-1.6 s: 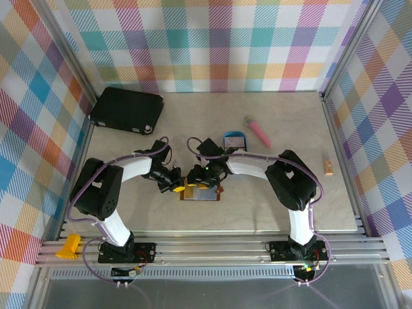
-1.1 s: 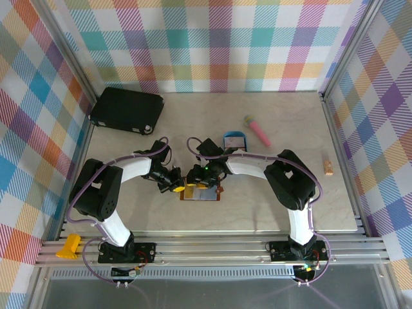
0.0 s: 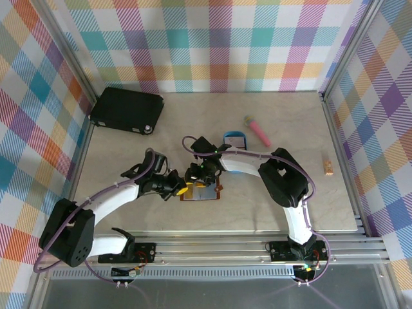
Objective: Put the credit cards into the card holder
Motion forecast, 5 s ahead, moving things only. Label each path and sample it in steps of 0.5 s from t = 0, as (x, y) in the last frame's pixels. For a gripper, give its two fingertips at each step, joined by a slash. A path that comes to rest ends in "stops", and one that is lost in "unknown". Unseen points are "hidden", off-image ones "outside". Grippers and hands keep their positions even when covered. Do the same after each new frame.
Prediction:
robot's left gripper: (187, 188)/(187, 188) (193, 192)/(193, 192) (195, 193)/(195, 193) (195, 194)/(195, 194) (195, 194)/(195, 194) (195, 194)/(195, 194) (193, 194)/(194, 194) (187, 194)/(187, 194) (174, 195)/(175, 194) (170, 182)/(180, 177) (169, 163)/(187, 160)
robot's right gripper: (188, 183)/(197, 185) (189, 183)/(198, 185) (189, 183)/(197, 184) (189, 182)/(198, 184) (193, 180)/(202, 181) (196, 181)/(206, 182) (191, 182)/(200, 183) (188, 183)/(197, 184) (179, 181)/(188, 181) (195, 156)/(205, 154) (236, 148)/(246, 138)

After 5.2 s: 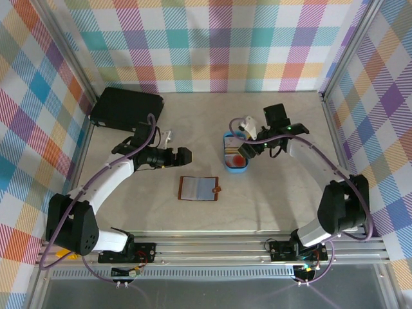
red and white credit card: (236, 161) (236, 161) (236, 161) (236, 161) (236, 160) (236, 160) (236, 160) (236, 160) (236, 159) (233, 154) (227, 140)
robot's left gripper: (173, 161)/(191, 159) (179, 166)/(195, 164) (181, 165)/(196, 164) (181, 165)/(196, 164) (181, 165)/(196, 164) (181, 164)/(197, 163) (184, 163)/(198, 161) (184, 163)/(198, 161) (184, 163)/(198, 161) (184, 162)/(198, 160) (186, 152)/(197, 148)
robot's right gripper: (240, 151)/(248, 139) (237, 157)/(238, 145) (234, 162)/(233, 151) (233, 158)/(232, 152) (233, 152)/(233, 151) (235, 162)/(232, 149) (234, 163)/(232, 151) (233, 155)/(232, 152) (233, 156)/(233, 154) (235, 157)/(235, 157) (238, 133)/(238, 133)

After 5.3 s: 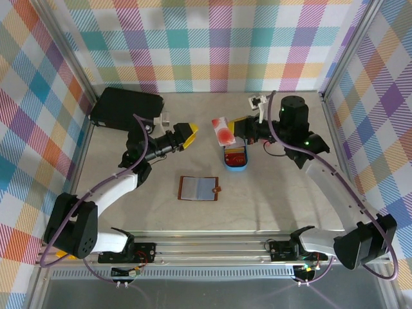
red and white credit card: (223, 131) (218, 126) (217, 126) (218, 129) (219, 132) (221, 136) (221, 143) (222, 149) (219, 156) (216, 165) (212, 175)
robot's left gripper: (195, 134)/(198, 128) (209, 128)/(209, 126) (214, 127)/(214, 127) (215, 131)/(215, 131) (218, 134)/(218, 134) (218, 136)/(219, 134) (203, 138)/(207, 137) (203, 144)/(206, 143) (206, 141)/(208, 140) (187, 153)/(193, 148) (175, 178)/(188, 167)
robot's right gripper: (229, 125)/(230, 124) (225, 119)/(225, 119) (225, 119)/(228, 122) (232, 133)/(233, 135) (227, 136)/(228, 138) (227, 137)/(227, 137) (228, 146)/(228, 146) (229, 152)/(229, 152) (228, 151)/(228, 151) (225, 163)/(225, 163) (215, 180)/(215, 180)

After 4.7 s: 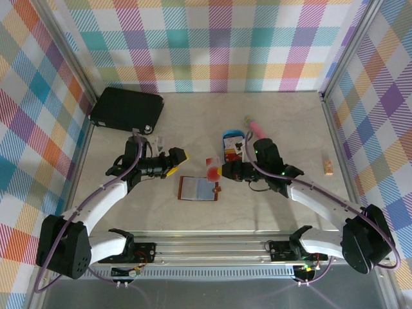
red and white credit card: (214, 169) (210, 180) (206, 186) (203, 188) (202, 188) (201, 189) (200, 189) (199, 188) (197, 187) (196, 187) (193, 187)
robot's left gripper: (177, 166)/(188, 157) (176, 179)/(188, 169) (178, 184)/(189, 174) (180, 189)/(191, 180) (180, 191)/(192, 183) stops
robot's right gripper: (219, 171)/(219, 171) (214, 183)/(214, 183) (209, 186)/(210, 186) (207, 188)/(207, 188) (207, 190)/(207, 190) (205, 190)/(205, 190) (204, 189)/(204, 189) (204, 188)/(204, 188) (201, 189)/(201, 189) (199, 188)/(200, 188) (198, 187)/(198, 187)

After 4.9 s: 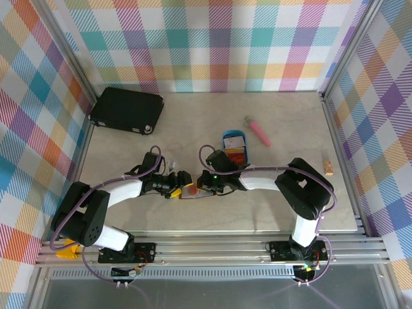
robot's right gripper: (198, 187)/(198, 187) (198, 188)/(204, 189) (197, 179)/(203, 180) (198, 184)/(204, 184) (198, 184)/(205, 184) (197, 185)/(203, 185) (196, 185)/(202, 186) (194, 186)/(200, 186) (193, 186)/(199, 187) (192, 187)/(197, 187) (191, 185)/(195, 185)

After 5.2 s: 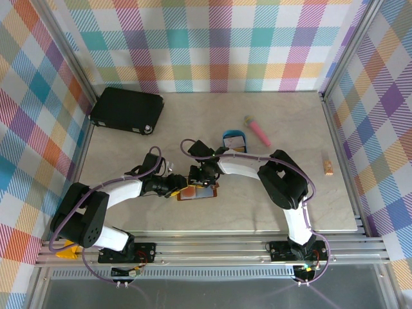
robot's right gripper: (192, 185)/(197, 185) (204, 170)/(211, 170) (213, 164)/(221, 162) (201, 179)/(209, 179) (201, 179)/(210, 179) (202, 181)/(212, 181) (200, 182)/(211, 181) (195, 180)/(204, 182) (194, 180)/(200, 181) (190, 178)/(197, 179) (186, 175)/(192, 177)

